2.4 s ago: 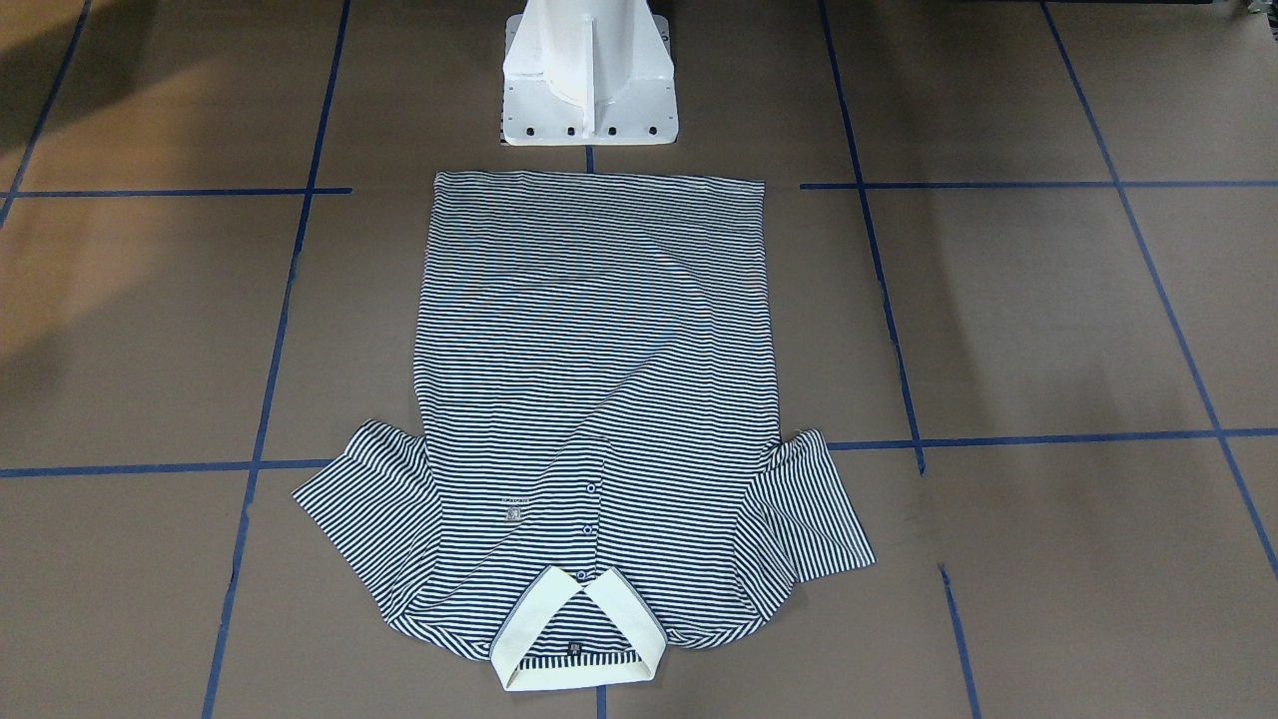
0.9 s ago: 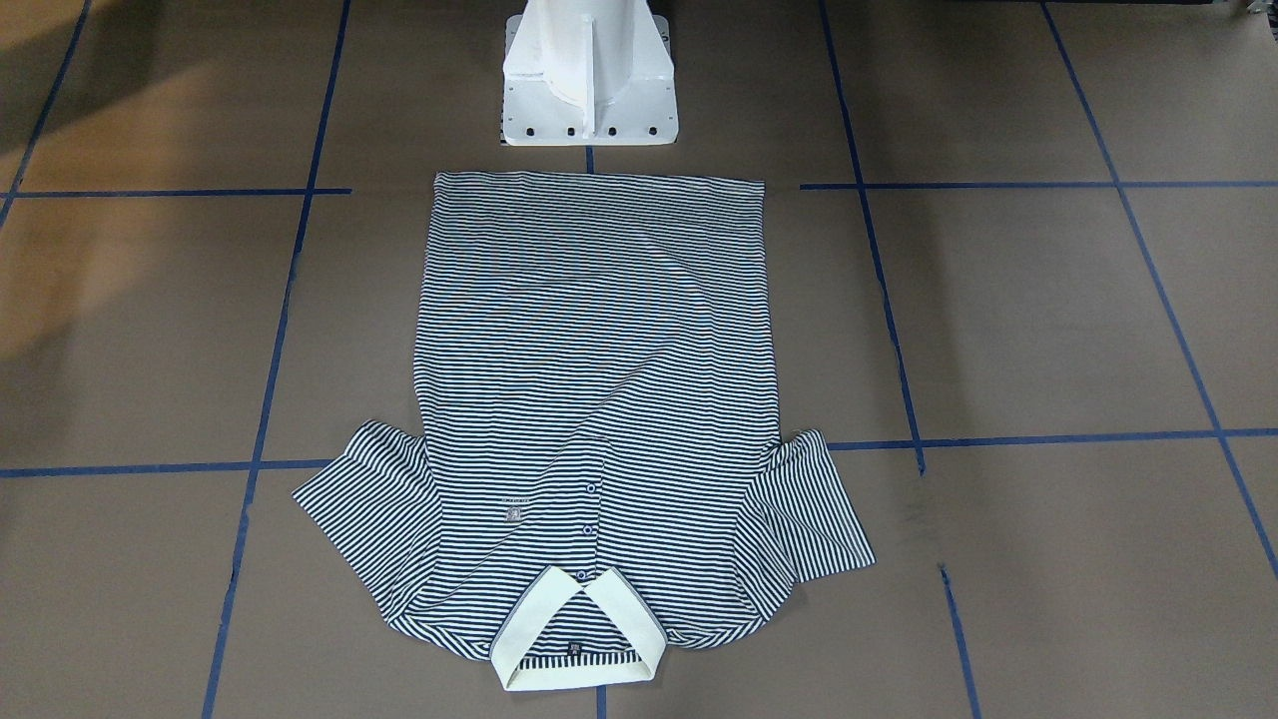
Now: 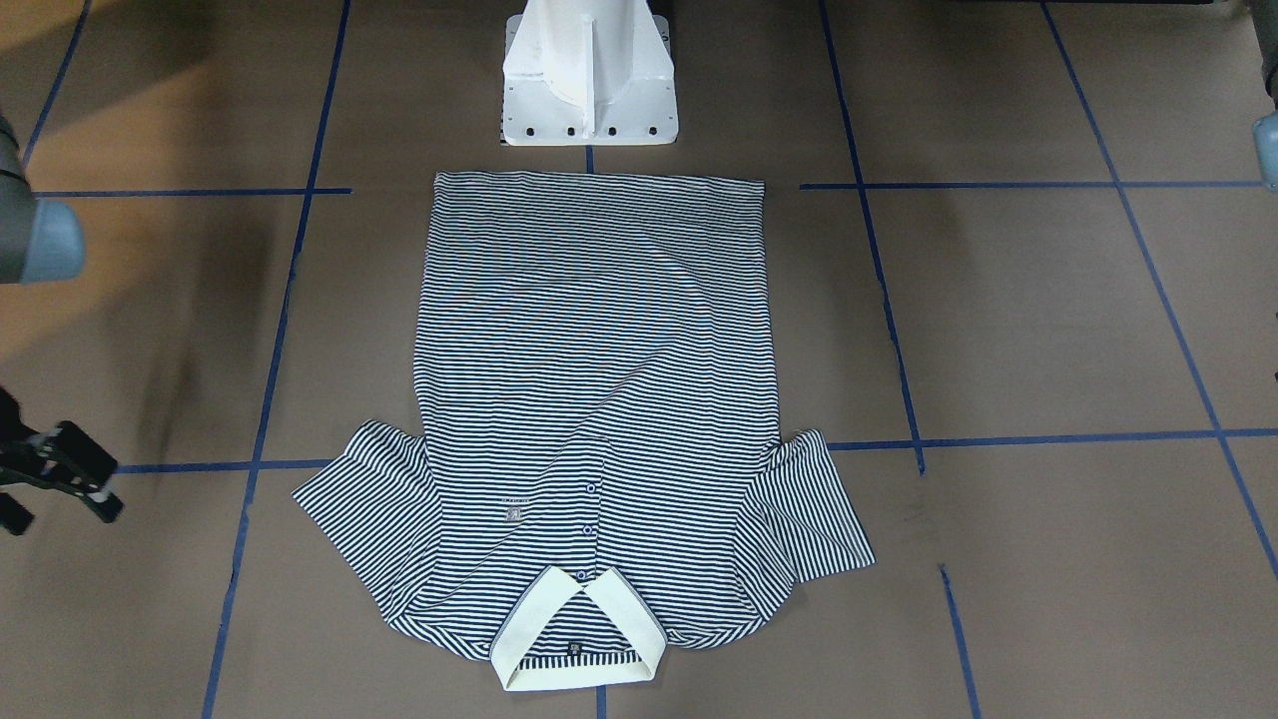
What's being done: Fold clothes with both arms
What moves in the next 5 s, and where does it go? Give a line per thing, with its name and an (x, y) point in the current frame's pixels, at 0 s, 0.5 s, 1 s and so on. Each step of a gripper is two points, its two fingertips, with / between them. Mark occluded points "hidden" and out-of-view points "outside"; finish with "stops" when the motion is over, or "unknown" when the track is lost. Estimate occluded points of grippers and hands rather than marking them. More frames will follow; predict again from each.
robot's left gripper: outside outside outside outside outside outside outside outside outside outside outside/(1231, 387)
robot's right gripper: (105, 514)/(20, 527) (294, 525)/(235, 522) (322, 511)/(277, 508) (321, 500)/(283, 497) (319, 498)/(283, 495) (317, 498)/(287, 495) (313, 497)/(312, 497) (380, 463)/(379, 463) (493, 485)/(493, 485) (538, 497)/(531, 493) (562, 492)/(492, 472)

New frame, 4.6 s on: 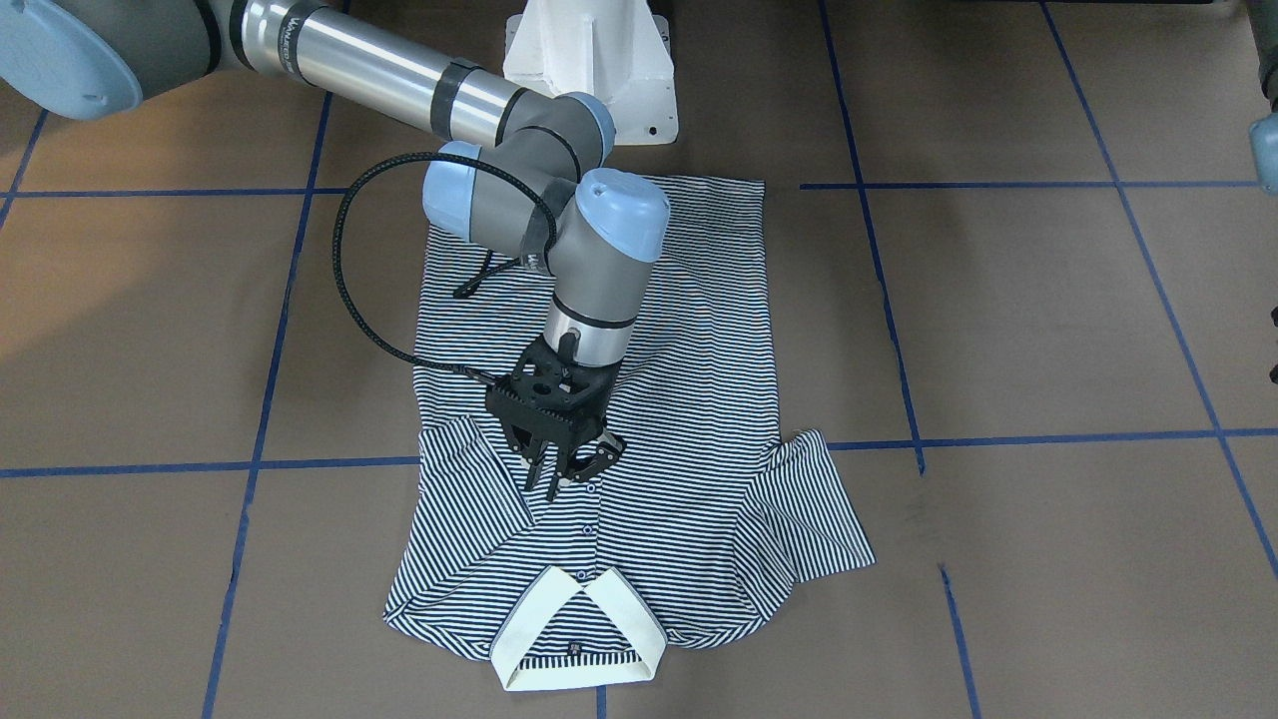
robot's left gripper: outside outside/(1199, 389) (1082, 483)/(1003, 456) (925, 535)/(866, 529) (887, 548)/(836, 545) (885, 554)/(837, 551) (885, 556)/(844, 553) (886, 556)/(846, 554) (875, 552)/(840, 551) (871, 551)/(841, 550) (852, 547)/(851, 547)
robot's right gripper: (546, 497)/(533, 490) (540, 485)/(463, 468) (338, 423)/(240, 431) (270, 404)/(177, 423) (264, 403)/(172, 422) (262, 404)/(170, 423) stops

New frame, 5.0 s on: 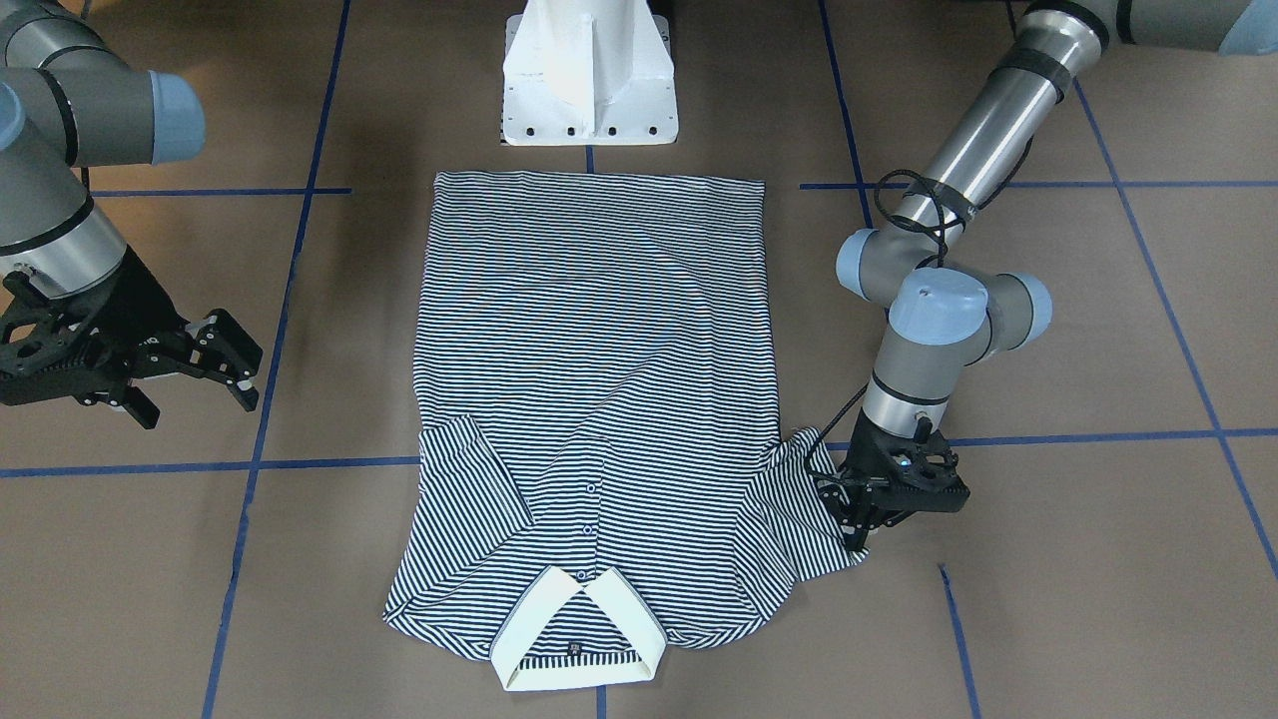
robot's left gripper: (851, 546)/(850, 546) (811, 521)/(810, 521) (683, 484)/(682, 484) (659, 493)/(636, 495) (697, 437)/(622, 426) (754, 331)/(680, 309) (748, 243)/(686, 229) (763, 221)/(726, 219) (772, 205)/(736, 203) (773, 197)/(737, 195) (767, 193)/(736, 191)
robot's right gripper: (252, 406)/(160, 423) (253, 405)/(161, 422) (253, 404)/(161, 421) (257, 404)/(165, 421) (336, 357)/(253, 369) (474, 247)/(409, 251) (476, 187)/(427, 186) (470, 188)/(424, 185) stops

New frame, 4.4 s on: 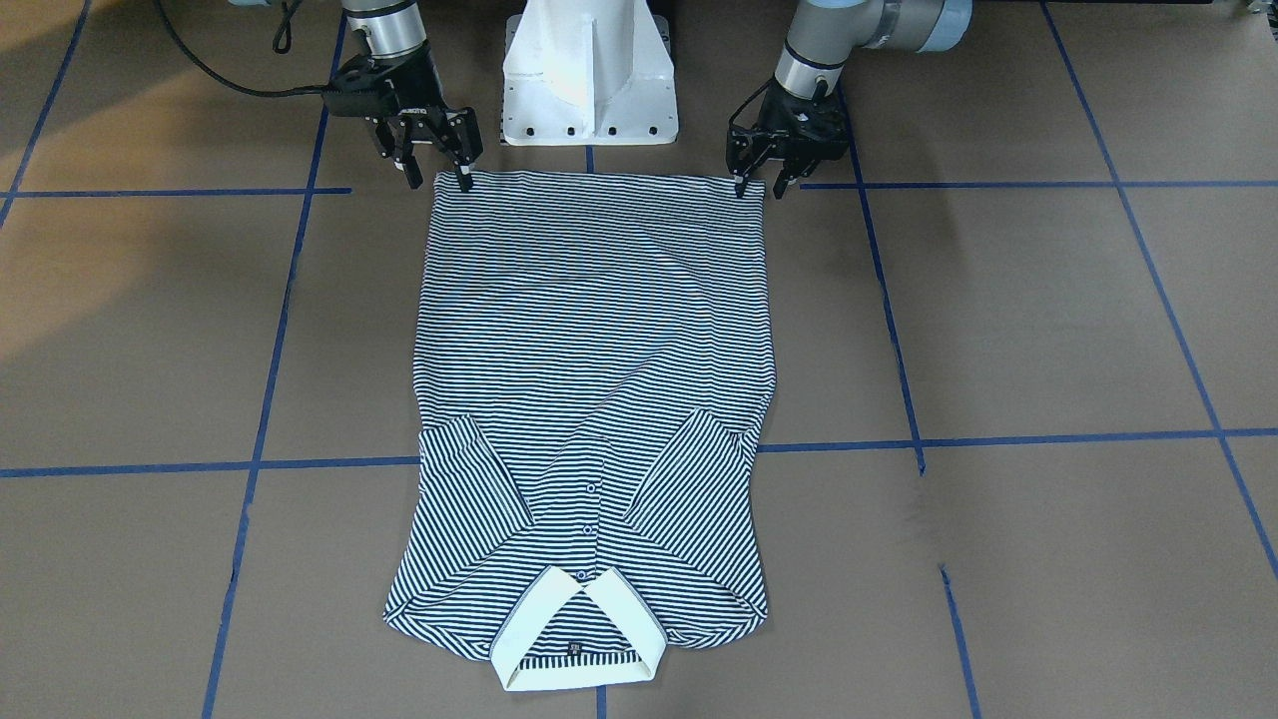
striped polo shirt with white collar: (589, 421) (589, 421) (589, 421) (589, 421) (589, 421) (589, 421) (589, 421) (589, 421) (589, 420) (588, 377) (586, 333)
robot's left gripper: (774, 198)/(738, 196) (768, 193)/(736, 191) (758, 194)/(742, 193) (750, 194)/(748, 193) (745, 190)/(744, 190) (735, 186)/(735, 186) (735, 187)/(735, 187) (735, 186)/(735, 186) (735, 186)/(734, 186) (735, 109)/(734, 109) (737, 24)/(736, 24)
robot's right gripper: (468, 192)/(421, 189) (467, 193)/(420, 190) (468, 193)/(420, 190) (468, 192)/(421, 189) (477, 188)/(435, 183) (467, 198)/(436, 192) (464, 194)/(433, 188) (463, 192)/(433, 186) (450, 188)/(449, 187) (437, 113)/(435, 113) (407, 40)/(406, 40)

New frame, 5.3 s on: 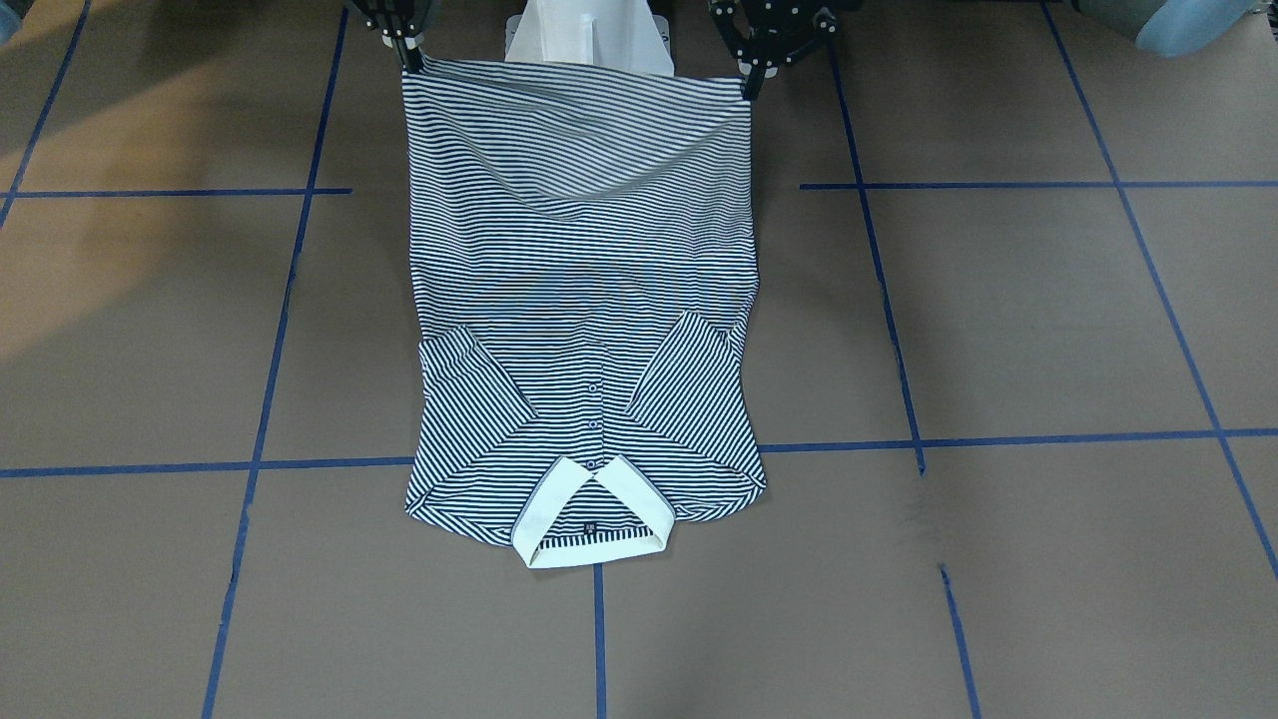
striped polo shirt with white collar: (585, 306) (587, 348) (590, 390) (591, 418) (593, 419) (593, 419) (593, 419) (593, 419) (593, 419) (607, 422) (620, 424)
robot's left gripper: (748, 96)/(747, 96) (800, 216)/(798, 216) (802, 361)/(801, 361) (804, 468)/(803, 468) (813, 484)/(801, 483) (848, 431)/(776, 416) (832, 364)/(763, 350) (780, 323)/(754, 320) (768, 310)/(744, 308) (754, 305)/(742, 304) (765, 311)/(764, 311)
robot's right gripper: (415, 73)/(413, 73) (389, 193)/(387, 192) (397, 347)/(395, 346) (407, 458)/(405, 457) (406, 480)/(395, 476) (420, 469)/(352, 457) (364, 439)/(278, 439) stops

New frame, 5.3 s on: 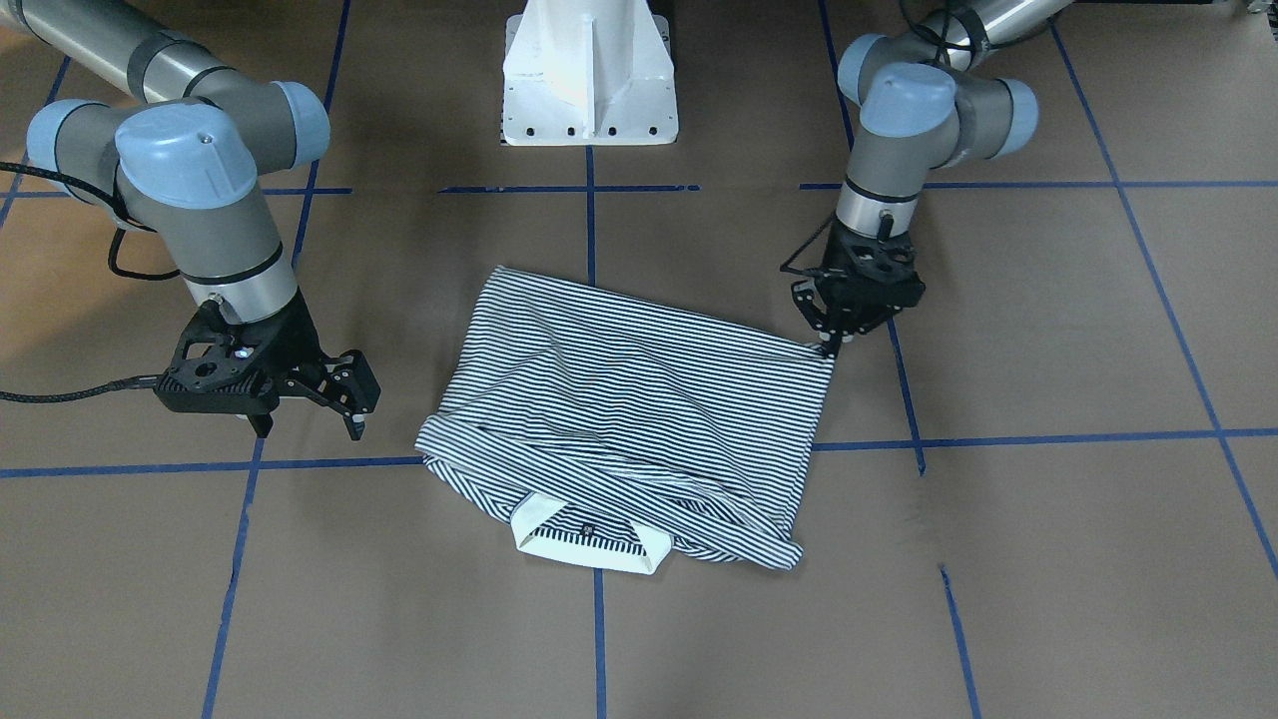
striped polo shirt with white collar: (629, 425) (694, 465) (759, 505) (783, 519) (783, 519) (783, 519) (783, 519) (758, 515) (709, 506) (667, 494) (634, 476)
robot's left gripper: (827, 355)/(826, 355) (941, 513)/(940, 513) (992, 642)/(988, 642) (1033, 629)/(949, 611) (1033, 621)/(941, 599) (1032, 620)/(940, 599) (1033, 620)/(941, 598) (1033, 619)/(941, 597) (1034, 610)/(942, 587) (1035, 593)/(943, 569) (1026, 589)/(935, 565)
robot's right gripper: (356, 435)/(272, 433) (358, 435)/(274, 432) (364, 434)/(280, 431) (462, 449)/(396, 431) (574, 499)/(539, 480) (619, 494)/(586, 478) (636, 495)/(603, 479) (632, 501)/(604, 488) (588, 486)/(585, 485) (491, 435)/(488, 434) (468, 395)/(462, 394)

